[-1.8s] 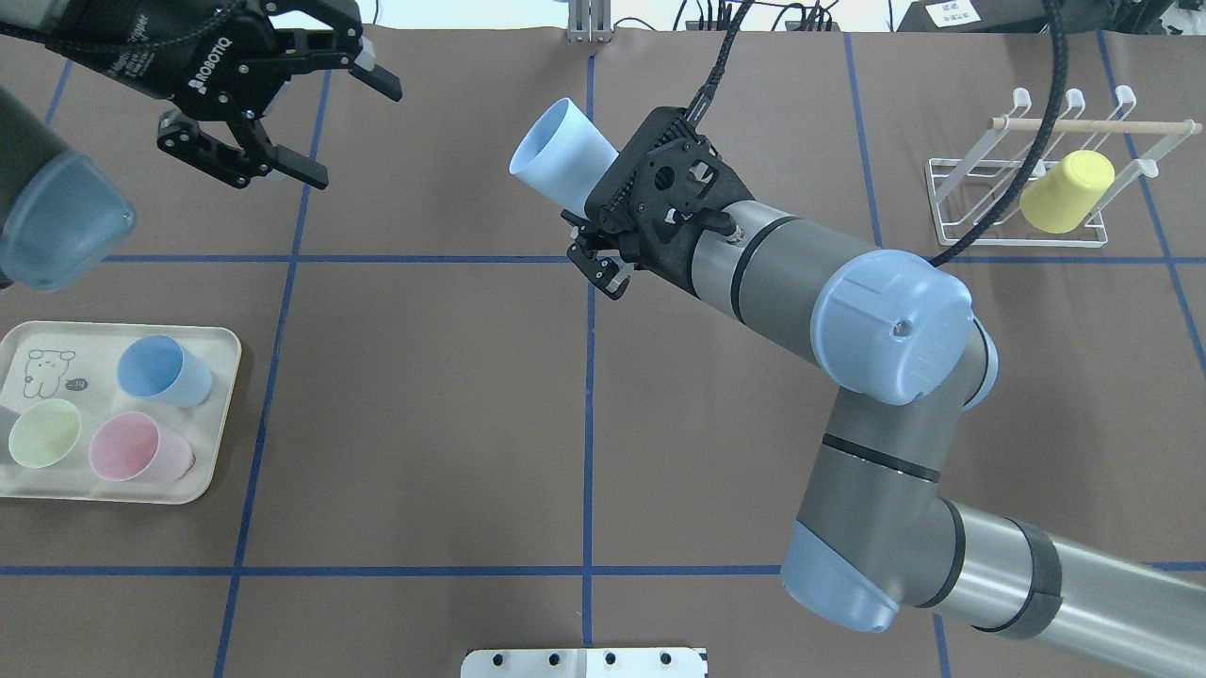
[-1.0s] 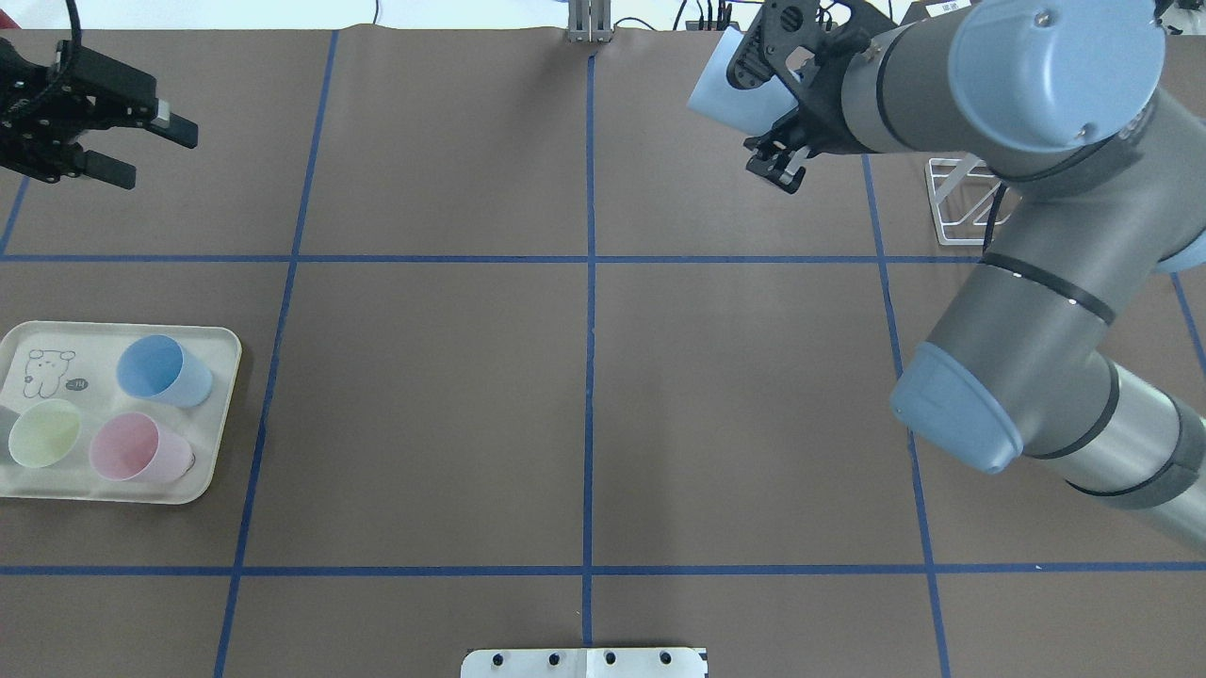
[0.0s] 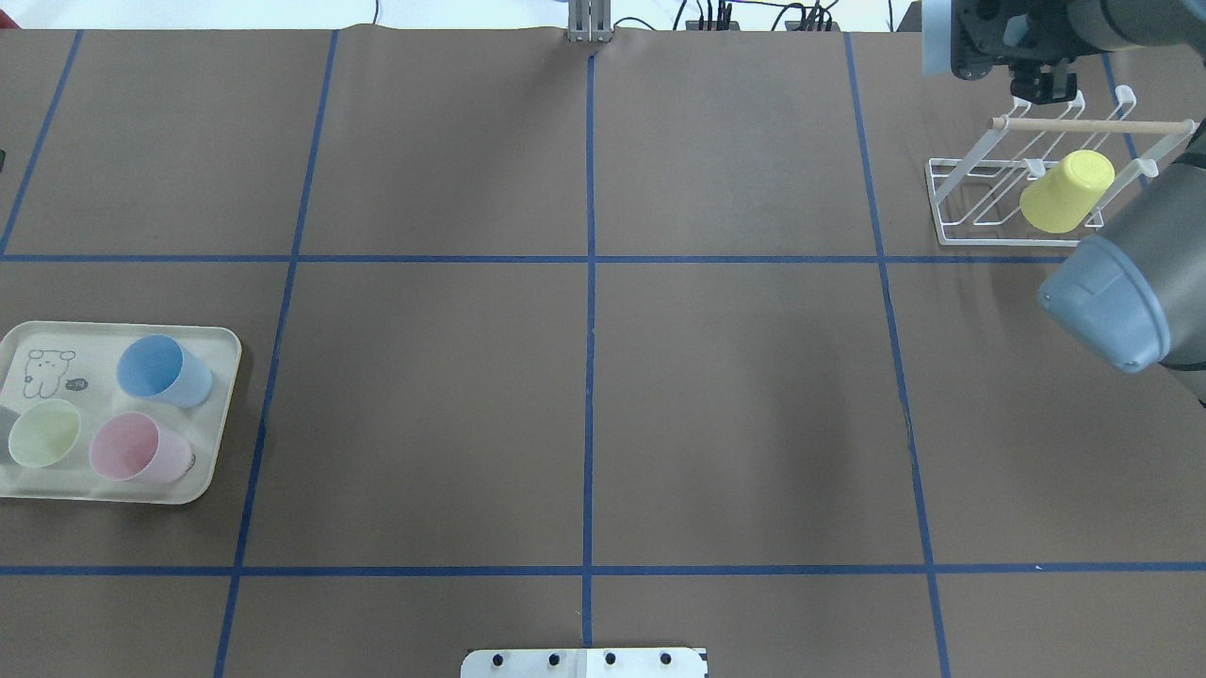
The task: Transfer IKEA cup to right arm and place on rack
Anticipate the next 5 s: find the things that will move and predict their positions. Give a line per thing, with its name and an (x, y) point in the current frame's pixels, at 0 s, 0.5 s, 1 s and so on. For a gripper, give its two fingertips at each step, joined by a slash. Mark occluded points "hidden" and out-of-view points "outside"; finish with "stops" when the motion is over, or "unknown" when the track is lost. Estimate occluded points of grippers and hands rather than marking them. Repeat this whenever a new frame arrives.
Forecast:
robot's left gripper: outside/(1, 164) outside outside outside stops
robot's right gripper: (1001, 58)/outside outside outside outside (1160, 2)/outside (1154, 21)/outside (1160, 30)/(1115, 2) (1156, 38)/(1110, 11) (1152, 41)/(1106, 14) (1159, 50)/(1093, 10) (1157, 48)/(1090, 7)

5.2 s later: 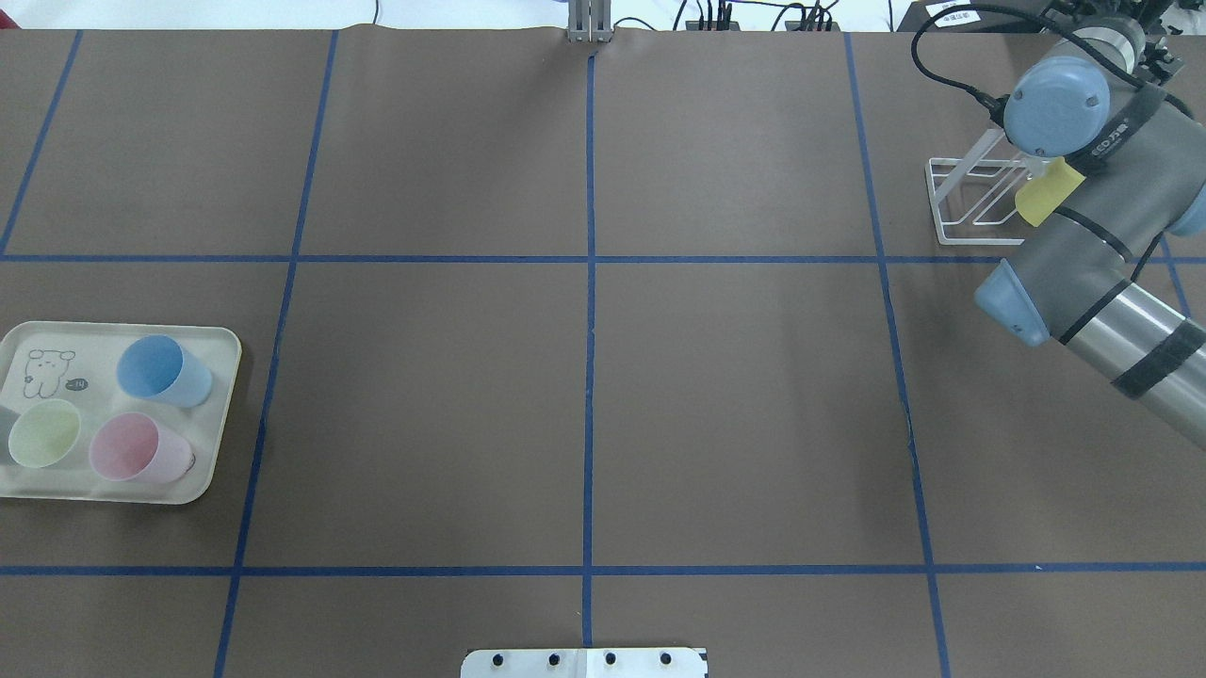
blue cup: (164, 371) (164, 371) (164, 371) (164, 371) (164, 371) (164, 371) (164, 371) (164, 371) (164, 371) (164, 374) (158, 345)
robot's left gripper: outside outside outside outside outside/(6, 224) (24, 288)/(90, 303) (55, 335)/(122, 346) (86, 354)/(140, 362) (112, 365)/(140, 370) (128, 373)/(129, 373) (123, 355)/(125, 355)
robot's right gripper: (1153, 44)/(1087, 2) (1124, 37)/outside (1080, 54)/outside (1005, 92)/(1037, 6) (936, 114)/(995, 51) (911, 127)/(975, 77) (904, 149)/(968, 101) (905, 154)/(969, 107) (906, 157)/(970, 110) (905, 159)/(968, 112) (896, 156)/(959, 108)

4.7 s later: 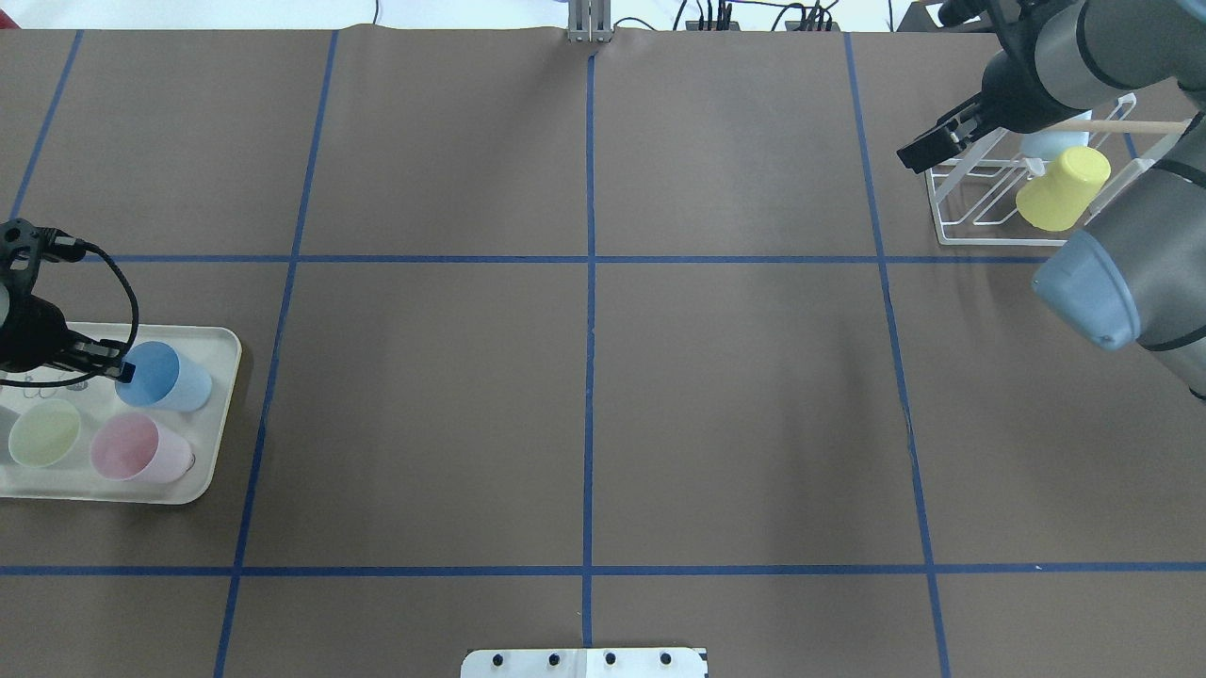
blue cup: (164, 377) (153, 317) (179, 262) (259, 197) (333, 138) (378, 103) (419, 112) (443, 127) (455, 137) (465, 149) (473, 156)
robot's left gripper: (128, 373)/(129, 373) (110, 319)/(111, 319) (127, 266)/(128, 266) (209, 209)/(210, 208) (284, 158)/(285, 157) (327, 128)/(329, 126) (368, 139)/(369, 137) (391, 155)/(392, 153) (403, 164)/(404, 162) (415, 176)/(416, 174) (423, 183)/(424, 182)
robot's right gripper: (903, 159)/(966, 112) (880, 144)/(942, 94) (797, 120)/(855, 62) (705, 128)/(756, 64) (617, 152)/(667, 81) (545, 197)/(597, 120) (490, 225)/(545, 143) (465, 233)/(520, 146) (461, 233)/(513, 141) (461, 232)/(512, 139) (457, 224)/(510, 131)

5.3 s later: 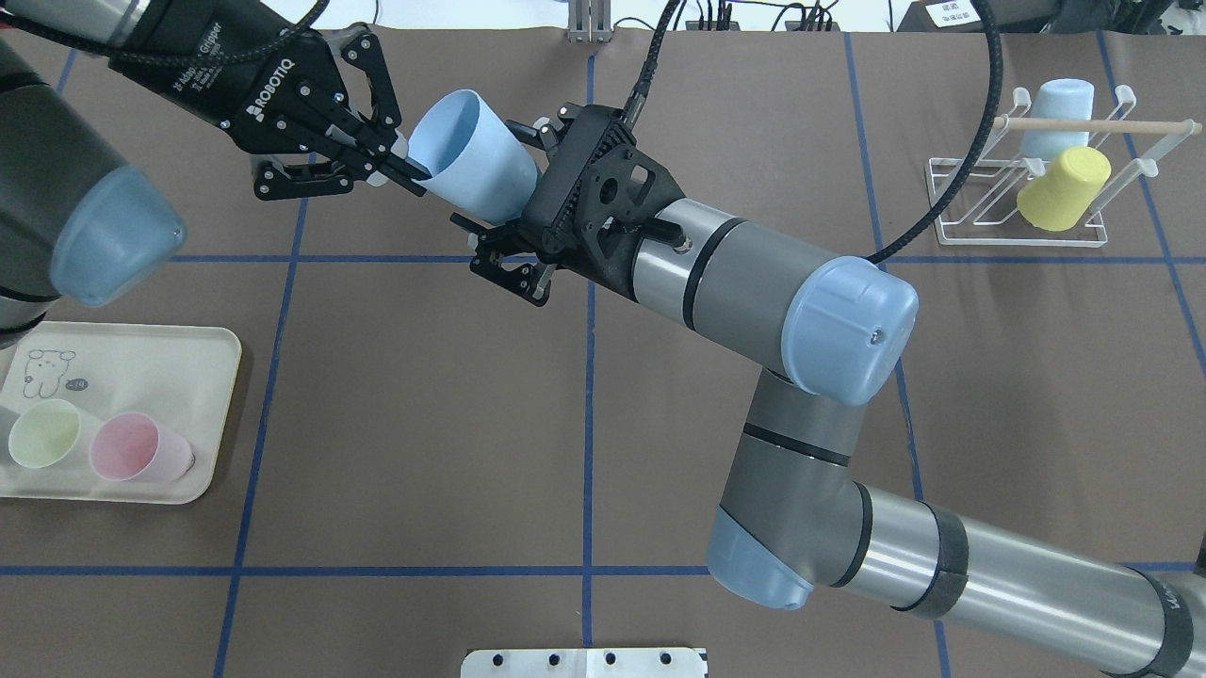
blue cup: (477, 158) (482, 156) (488, 157) (497, 162) (531, 156) (595, 142) hidden hidden hidden hidden hidden
robot's left gripper: (426, 186)/(427, 184) (433, 187)/(434, 185) (448, 187)/(460, 173) (394, 181)/(467, 84) (356, 153)/(425, 58) (265, 158)/(330, 89) (160, 160)/(221, 121) (43, 157)/(109, 148) (6, 183)/(73, 179) outside/(58, 196) outside/(58, 197)
robot's right gripper: (458, 220)/(507, 134) (462, 206)/(502, 139) (467, 205)/(506, 141) (477, 209)/(515, 146) (509, 212)/(547, 151) (585, 194)/(621, 139) (698, 153)/(729, 97) (842, 113)/(858, 50) (971, 52)/outside outside outside

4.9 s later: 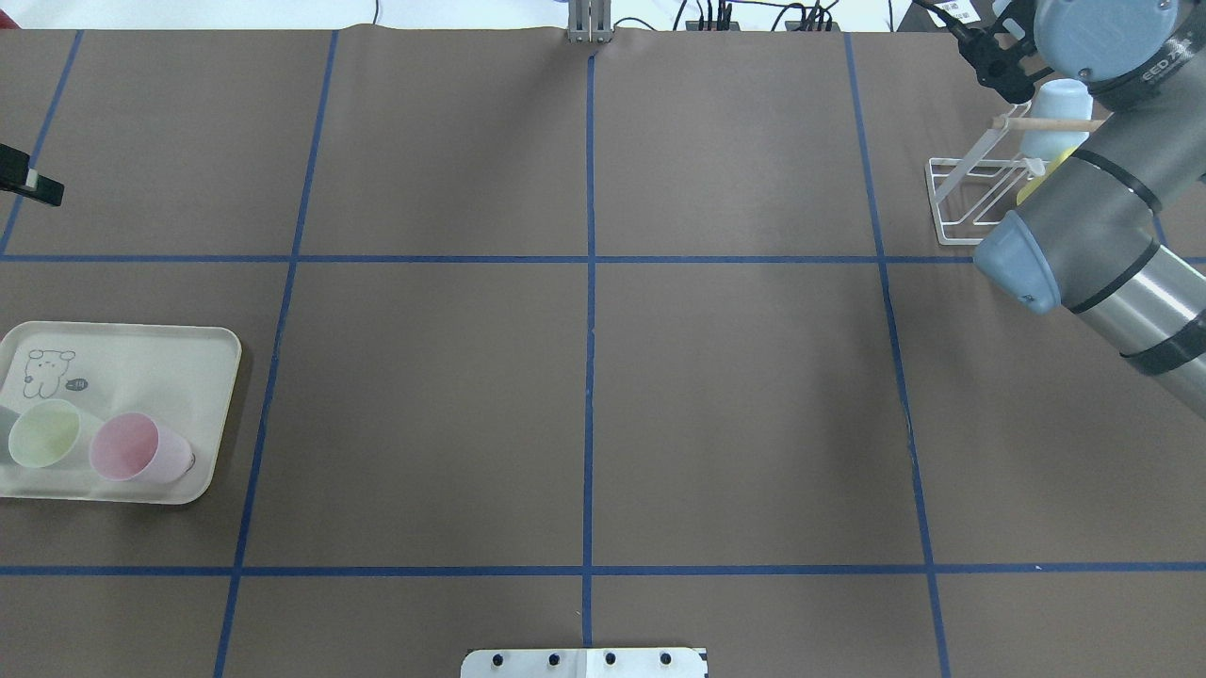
blue cup: hidden hidden hidden hidden (1068, 32) (1063, 42) (1058, 48) (1054, 52) (1050, 59) (1044, 70) (1042, 73)
robot's right gripper: outside (1103, 1)/outside (1097, 12)/outside (1090, 24)/outside (1092, 38)/(1049, 7) (1088, 49)/(1045, 19) (1081, 55)/(1038, 26) (1078, 58)/(1035, 29) (1074, 65)/(1030, 36) (1068, 75)/(1025, 47) (1067, 79)/(1021, 51)

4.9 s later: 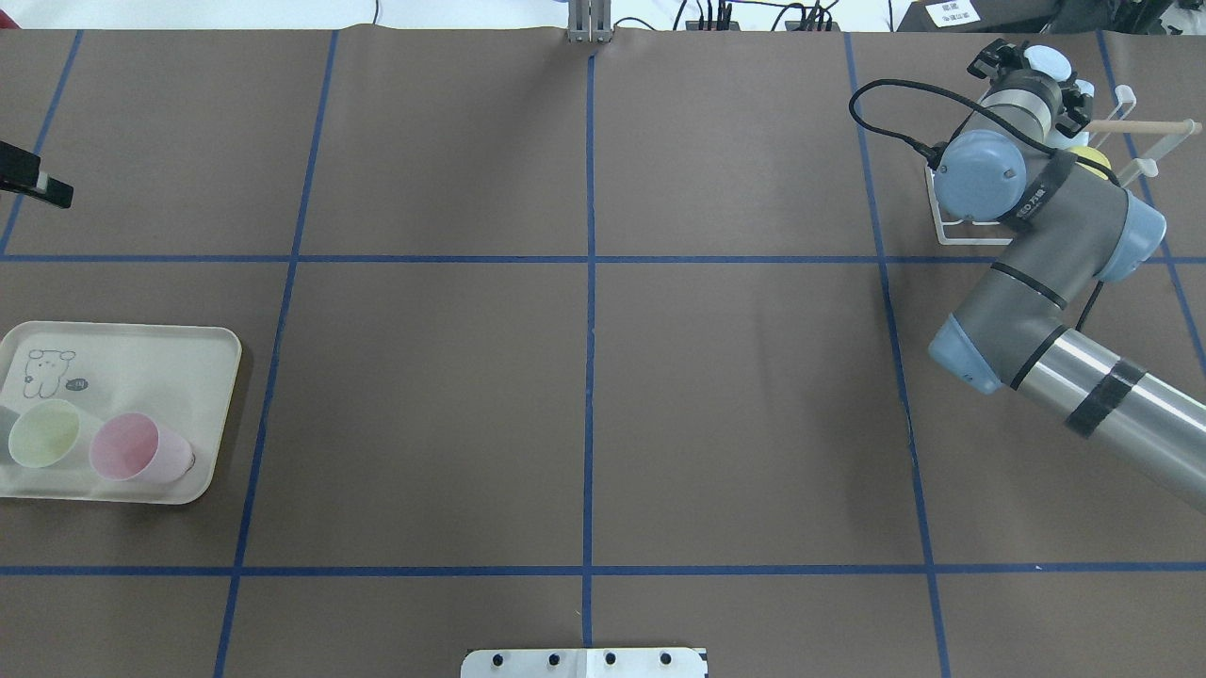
blue cup: (1042, 73) hidden hidden hidden (993, 124) (993, 124) hidden hidden hidden hidden hidden
robot's left gripper: outside/(67, 200) (0, 204)/(67, 199) (0, 204)/(67, 199) (1, 203)/(67, 198) outside/(64, 198) outside/(51, 194) outside/(1, 275) outside outside outside outside
robot's right gripper: (1067, 78)/(1022, 50) (1067, 80)/(1020, 51) (1062, 70)/(1004, 31) (1053, 48)/outside (993, 99)/(999, 16) (919, 126)/(973, 53) (851, 185)/(911, 132) (822, 211)/(884, 163) (812, 216)/(873, 168) stops

